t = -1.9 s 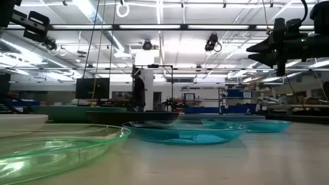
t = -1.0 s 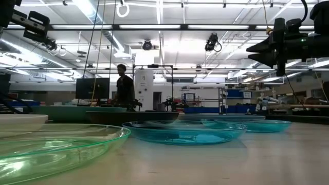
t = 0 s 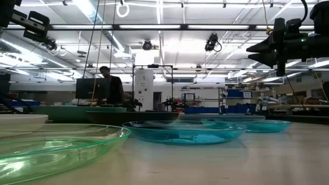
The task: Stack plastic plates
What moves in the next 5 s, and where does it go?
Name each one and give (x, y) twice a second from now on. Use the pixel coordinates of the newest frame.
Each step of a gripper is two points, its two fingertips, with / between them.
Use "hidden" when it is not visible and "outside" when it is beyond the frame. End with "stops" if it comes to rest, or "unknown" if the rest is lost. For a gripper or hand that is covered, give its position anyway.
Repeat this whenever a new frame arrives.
robot's left gripper: outside outside outside outside (84, 19)/(83, 16) (87, 33)/(86, 29) (86, 39)/(85, 35) (83, 43)/(82, 40) (80, 47)/(79, 44) stops
robot's right gripper: (246, 50)/(248, 57) (246, 50)/(248, 57) (247, 45)/(248, 52) (251, 32)/(251, 40) (231, 34)/(231, 41) (200, 45)/(202, 50) (170, 47)/(173, 51) (134, 57)/(137, 59) (116, 79)/(118, 77) (125, 110)/(124, 104) (119, 109)/(115, 102)

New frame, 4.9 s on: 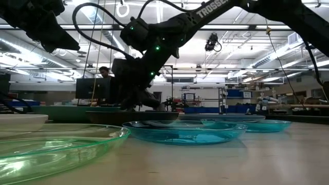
opaque green plate: (79, 114) (79, 114) (79, 114) (79, 114) (79, 114) (106, 113) (99, 108) (102, 102) (123, 95) (154, 91) (180, 98)
robot's left gripper: (80, 49)/(79, 45) (80, 49)/(79, 45) (80, 48)/(79, 44) (80, 48)/(79, 45) (80, 48)/(79, 45) (80, 48)/(79, 45) (80, 48)/(79, 45) (80, 48)/(79, 45) (80, 48)/(79, 45) (85, 49)/(85, 45) (87, 48)/(87, 45)
robot's right gripper: (121, 109)/(117, 103) (119, 109)/(115, 103) (120, 110)/(116, 104) (121, 112)/(117, 107) (120, 112)/(118, 109) (119, 111)/(119, 109) (115, 107)/(114, 106) (114, 94)/(114, 93) (129, 88)/(129, 87) (153, 78)/(153, 77) (176, 86)/(176, 85)

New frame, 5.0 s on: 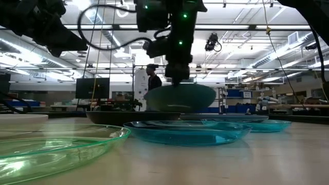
opaque green plate: (180, 98) (204, 103) (223, 107) (223, 110) stops
black plate: (134, 118) (134, 118) (134, 118) (134, 118) (134, 118) (134, 118) (133, 118) (133, 112) (133, 96) (144, 84) (171, 80)
robot's left gripper: (87, 48)/(87, 45) (88, 48)/(87, 44) (90, 42)/(89, 38) (90, 42)/(89, 38) (86, 51)/(85, 48) (82, 52)/(81, 49) stops
robot's right gripper: (176, 86)/(176, 85) (198, 84)/(199, 83) (210, 104)/(211, 103) (199, 101)/(200, 95) (175, 99)/(170, 95) (186, 113)/(176, 108) (179, 119)/(171, 114) (173, 121)/(171, 120) (166, 109)/(164, 108) (167, 84)/(166, 83) (184, 85)/(183, 84)

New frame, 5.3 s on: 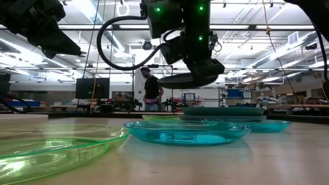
black plate: (188, 81) (205, 94) (213, 102) hidden hidden hidden hidden hidden hidden hidden hidden
beige plate: (6, 125) (6, 125) (6, 125) (6, 125) (6, 125) (6, 125) (6, 125) (6, 125) (6, 125) (15, 125) (43, 125)
robot's left gripper: (81, 53)/(80, 50) (81, 53)/(80, 50) (80, 54)/(80, 51) (80, 54)/(80, 51) (81, 54)/(80, 50) (71, 53)/(69, 48) (35, 62)/(29, 55) outside outside outside (56, 119)/(55, 121)
robot's right gripper: (198, 86)/(198, 85) (212, 98)/(212, 98) (217, 104)/(217, 103) (223, 108)/(222, 107) (222, 113)/(221, 111) (207, 94)/(206, 91) (170, 76)/(168, 72) (126, 55)/(124, 53) (106, 69)/(103, 66) (108, 70)/(104, 67) (110, 74)/(107, 70)

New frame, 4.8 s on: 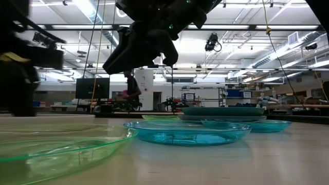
beige plate: (36, 126) (49, 124) (49, 124) (49, 124) (49, 124) (70, 122) (97, 110) (126, 93) (156, 76) (188, 78) (208, 88)
robot's left gripper: (33, 124)/(32, 126) (73, 104)/(72, 105) (69, 67)/(67, 67) (79, 60)/(78, 60) (82, 61)/(81, 60) (79, 61)/(78, 59) (102, 38)/(100, 37) (112, 26)/(110, 25) (114, 21)/(113, 20) (111, 46)/(110, 45) (113, 51)/(114, 50)
robot's right gripper: (108, 71)/(104, 68) (111, 75)/(107, 70) (105, 74)/(101, 68) (83, 88)/(80, 81) (77, 114)/(72, 108) (95, 127)/(94, 125) (108, 112)/(107, 111) (132, 84)/(131, 84) (161, 79)/(160, 78) (187, 80)/(187, 80) (206, 90)/(205, 90)

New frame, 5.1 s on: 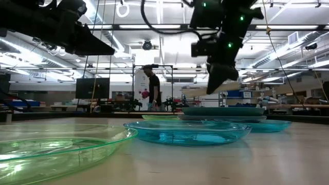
beige plate: (211, 89) (222, 104) hidden hidden hidden hidden hidden hidden hidden hidden hidden
robot's left gripper: (114, 52)/(114, 51) (113, 54)/(113, 53) (113, 54)/(113, 53) (107, 66)/(106, 65) (100, 80)/(99, 78) (105, 75)/(104, 74) (113, 70)/(113, 70) (118, 61)/(118, 61) stops
robot's right gripper: (208, 93)/(208, 93) (212, 110)/(212, 110) (210, 99)/(211, 97) (189, 73)/(189, 73) (176, 66)/(174, 67) (184, 61)/(180, 63) (220, 74)/(215, 76) (246, 90)/(240, 89) (274, 117)/(265, 111) (285, 130)/(275, 123) (290, 133)/(285, 130)

